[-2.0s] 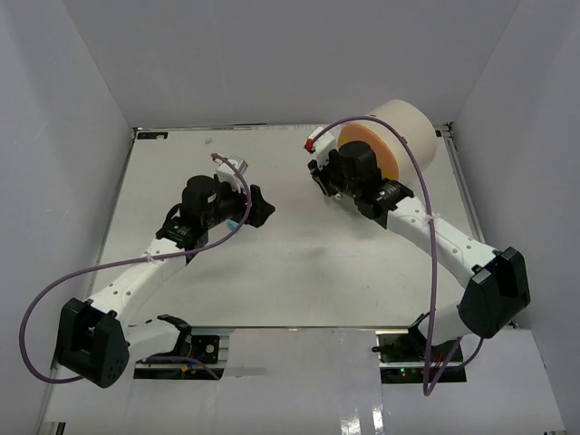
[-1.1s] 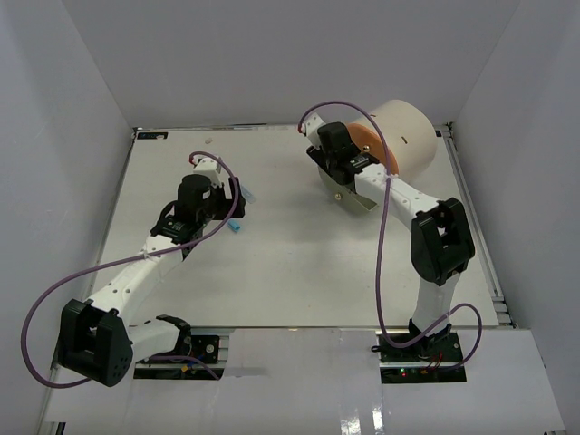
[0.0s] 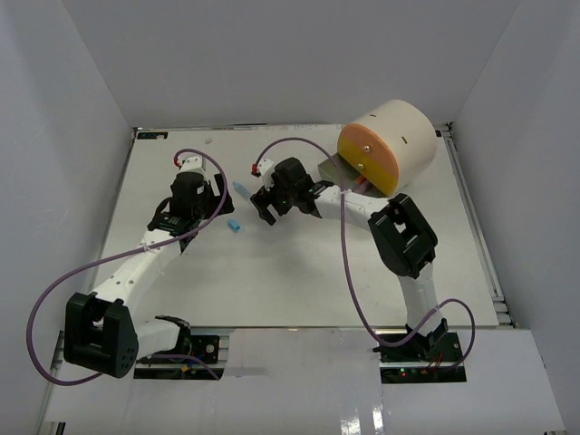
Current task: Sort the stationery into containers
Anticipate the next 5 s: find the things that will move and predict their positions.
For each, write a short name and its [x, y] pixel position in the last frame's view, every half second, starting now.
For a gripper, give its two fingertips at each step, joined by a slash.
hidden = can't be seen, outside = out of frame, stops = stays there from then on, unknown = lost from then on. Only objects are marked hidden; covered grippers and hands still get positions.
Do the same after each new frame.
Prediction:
blue highlighter: [245, 192] [245, 192] [245, 193] [251, 199] [269, 214] [262, 182] [262, 183] [263, 183] [263, 183] [233, 174] [205, 173]
robot's left gripper: [201, 204]/[230, 198] [201, 204]/[229, 198] [200, 204]/[229, 198] [202, 204]/[230, 198] [214, 202]/[240, 195] [235, 198]/[255, 193] [254, 186]/[271, 185] [266, 189]/[279, 188] [273, 187]/[276, 187] [262, 185]/[266, 185] [213, 179]/[217, 178]
robot's right gripper: [261, 215]/[277, 196] [249, 205]/[265, 190] [248, 203]/[257, 194] [257, 208]/[261, 204] [278, 228]/[282, 224] [267, 200]/[272, 196] [265, 203]/[270, 199] [265, 202]/[271, 198] [265, 203]/[271, 199] [259, 218]/[281, 202] [247, 232]/[264, 211]

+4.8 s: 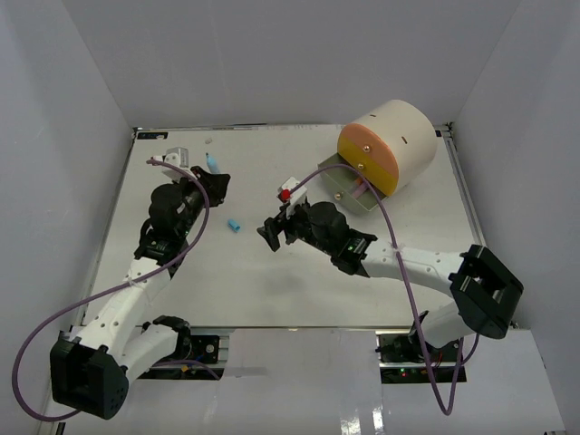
blue highlighter: [214, 169] [193, 179] [184, 183] [183, 184] [190, 185] [195, 185] [200, 185] [204, 186] [207, 186] [211, 186] [240, 188]
robot's left gripper: [225, 175]/[229, 175] [199, 188]/[204, 187] [190, 195]/[194, 193] [190, 195]/[195, 193] [196, 196]/[201, 195] [208, 195]/[212, 195] [210, 196]/[214, 196] [211, 196]/[215, 196] [211, 197]/[215, 196] [217, 197]/[221, 197] [250, 181]/[253, 183]
robot's right gripper: [257, 229]/[278, 209] [237, 239]/[250, 219] [229, 235]/[240, 218] [230, 227]/[238, 217] [250, 235]/[253, 231] [280, 257]/[284, 253] [290, 264]/[297, 256] [286, 259]/[294, 250] [283, 260]/[291, 250] [287, 257]/[290, 252] [287, 182]/[292, 177]

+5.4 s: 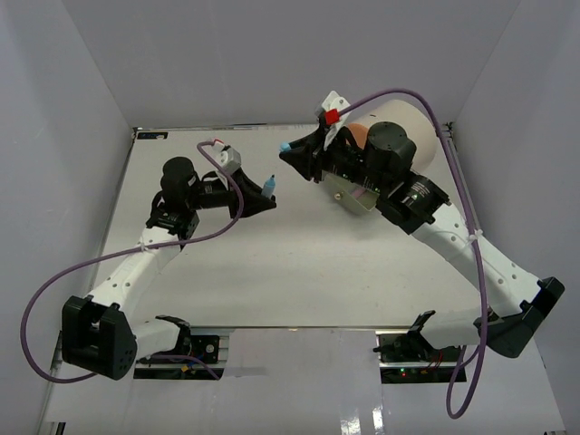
blue highlighter: [267, 190] [268, 203] [267, 201] [266, 199] [266, 199] [266, 197] [268, 195] [269, 192] [272, 199] stops
blue highlighter cap: [285, 148] [269, 169] [267, 174] [262, 181] [262, 182] [264, 182] [268, 182] [271, 181] [274, 189] stops
robot's left gripper: [275, 199]/[276, 203] [278, 212]/[278, 217] [277, 210]/[278, 215] [278, 209]/[278, 214] [279, 208]/[279, 213] [279, 207]/[279, 212] [279, 203]/[279, 208] [280, 204]/[281, 208] [280, 215]/[280, 219] stops
robot's right gripper: [280, 152]/[285, 146] [265, 173]/[267, 166] [262, 178]/[264, 171] [257, 185]/[259, 178] [258, 187]/[258, 180] [258, 191]/[259, 181] [256, 205]/[257, 184] [275, 211]/[284, 178] [275, 201]/[284, 168] [263, 200]/[265, 177] [261, 196]/[261, 183]

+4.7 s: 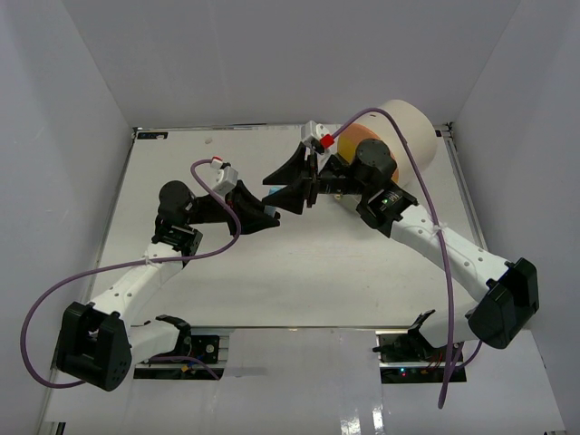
robot's left gripper: [280, 217]/[280, 221] [280, 216]/[280, 221] [281, 217]/[280, 222] [282, 212]/[281, 217] [282, 206]/[281, 211] [282, 204]/[281, 209] [282, 207]/[281, 212] [283, 208]/[282, 221] [276, 206]/[284, 225] [238, 201]/[263, 207] [231, 201]/[257, 206]
robot's right gripper: [261, 199]/[262, 181] [261, 195]/[261, 187] [261, 198]/[261, 191] [261, 195]/[261, 189] [261, 191]/[261, 184] [259, 190]/[259, 183] [260, 191]/[260, 185] [261, 203]/[261, 198] [290, 180]/[293, 175] [332, 164]/[336, 161] [329, 168]/[350, 154]

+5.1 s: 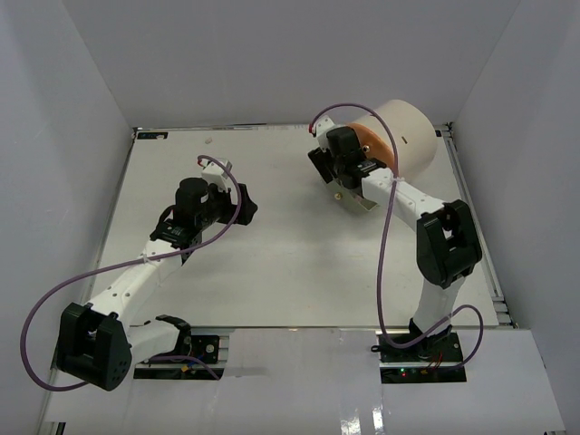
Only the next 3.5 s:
grey-green drawer: [350, 186] hidden hidden hidden hidden [364, 179] stops
robot's left gripper: [230, 201]/[256, 206] [214, 191]/[242, 193] [208, 189]/[238, 190] [208, 189]/[237, 190] [208, 189]/[237, 190] [207, 189]/[236, 190] [170, 167]/[205, 166] [140, 187]/[178, 185]
robot's right gripper: [328, 168]/[349, 153] [302, 195]/[321, 176] [313, 209]/[332, 192] [328, 193]/[347, 177] [334, 186]/[353, 169] [333, 177]/[355, 160] [397, 158]/[441, 150] [430, 196]/[471, 193]

